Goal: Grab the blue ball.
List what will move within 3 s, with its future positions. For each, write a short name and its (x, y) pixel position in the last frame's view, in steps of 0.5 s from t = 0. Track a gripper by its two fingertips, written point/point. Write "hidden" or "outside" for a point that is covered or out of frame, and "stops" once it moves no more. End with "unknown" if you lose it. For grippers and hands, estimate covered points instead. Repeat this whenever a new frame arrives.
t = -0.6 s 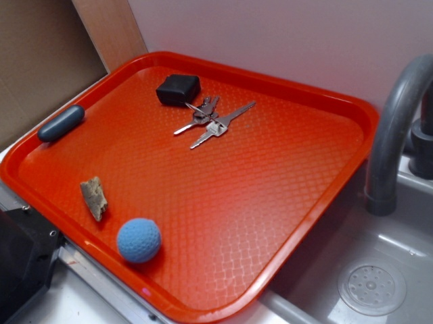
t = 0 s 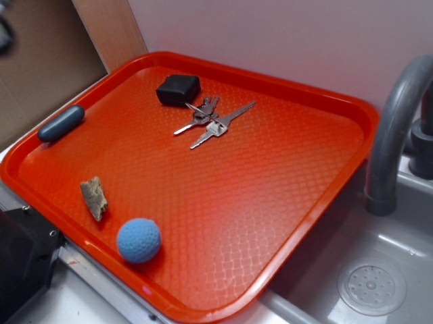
black robot gripper: outside (31, 117)/(81, 133) (70, 123)/(118, 138) (119, 195)/(160, 231) (116, 230)/(148, 269) (121, 242)/(145, 278) (120, 239)/(142, 271)

